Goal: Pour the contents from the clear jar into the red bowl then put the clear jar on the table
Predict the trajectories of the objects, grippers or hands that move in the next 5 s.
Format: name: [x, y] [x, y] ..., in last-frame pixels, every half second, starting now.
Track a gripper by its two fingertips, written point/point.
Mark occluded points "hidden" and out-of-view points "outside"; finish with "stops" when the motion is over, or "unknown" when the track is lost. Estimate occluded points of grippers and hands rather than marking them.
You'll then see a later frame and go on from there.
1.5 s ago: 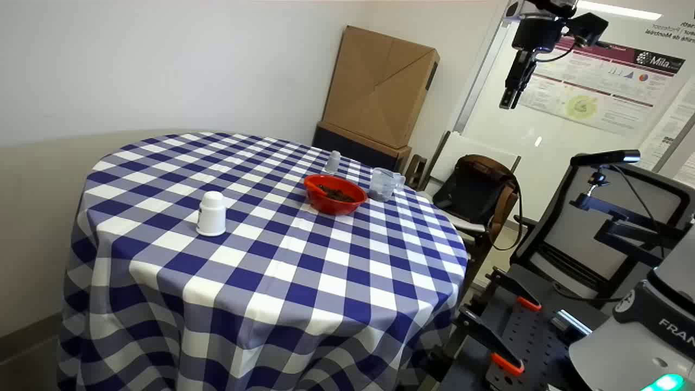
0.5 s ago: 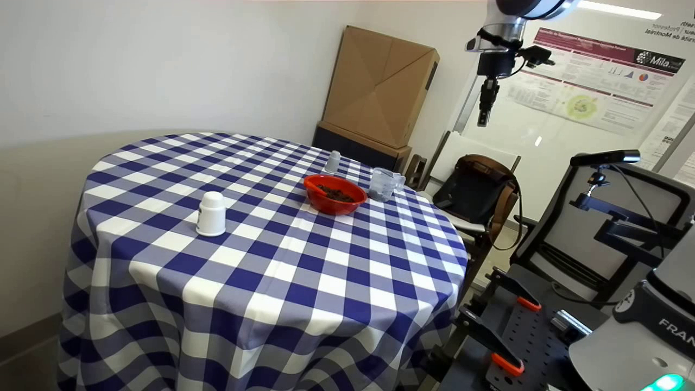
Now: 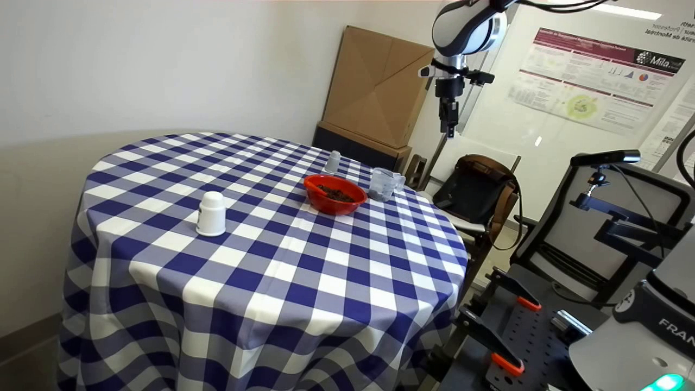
clear plastic jar with handle: [383, 185] [383, 185] [383, 185] [383, 185] [383, 185] [383, 185] [383, 184] [382, 183] [376, 180] [364, 169] [354, 158]
gripper: [445, 132]/[451, 139] [420, 147]/[434, 153] [412, 161]/[431, 164] [405, 166]/[426, 169] [397, 171]/[418, 174] [391, 176]/[413, 178] [395, 180]/[406, 181] [397, 181]/[404, 182] [391, 176]/[398, 178] [378, 161]/[384, 165] [366, 145]/[372, 150]

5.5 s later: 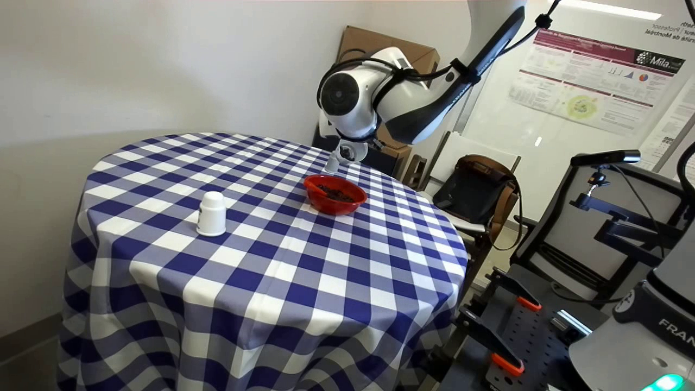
clear plastic jar with handle: [350, 150] hidden hidden hidden hidden hidden [357, 127] [356, 122] [354, 118] [354, 114] [353, 110]
gripper: [365, 134]/[371, 140] [372, 129]/[379, 136] [375, 130]/[382, 137] [378, 132]/[385, 139] [376, 129]/[383, 136] [375, 121]/[382, 129] [375, 116]/[382, 123] [374, 110]/[381, 118] [375, 107]/[381, 115] [377, 102]/[382, 110] [376, 100]/[381, 109]

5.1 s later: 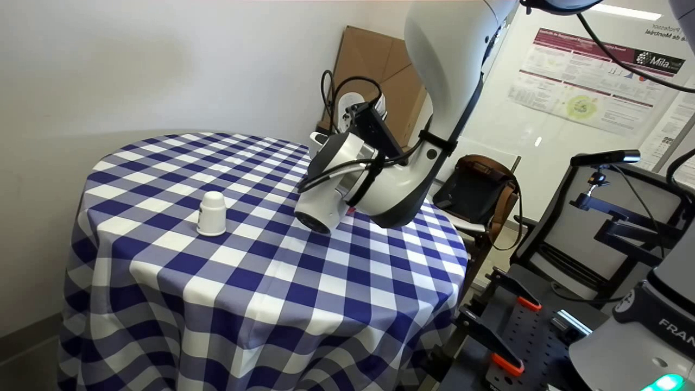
clear plastic jar with handle: [353, 110] hidden [354, 113] [378, 124] [387, 146] [392, 171] [389, 179] [382, 179] [376, 180] stops
gripper: [375, 101]/[381, 110] [372, 106]/[377, 115] [379, 100]/[383, 108] [396, 112]/[400, 117] [404, 131]/[410, 135] [410, 161]/[415, 162] [412, 181]/[417, 180] [406, 176]/[410, 175] [395, 179]/[398, 180] [394, 180]/[398, 181] [398, 166]/[404, 164]

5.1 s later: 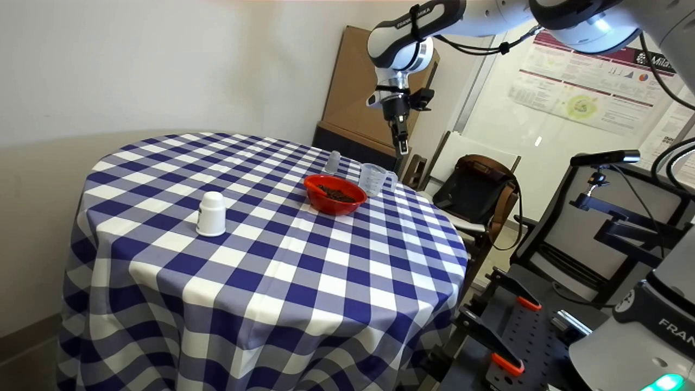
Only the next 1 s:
gripper: [402, 158]/[406, 155] [400, 143]/[393, 137] [390, 145]/[378, 142]

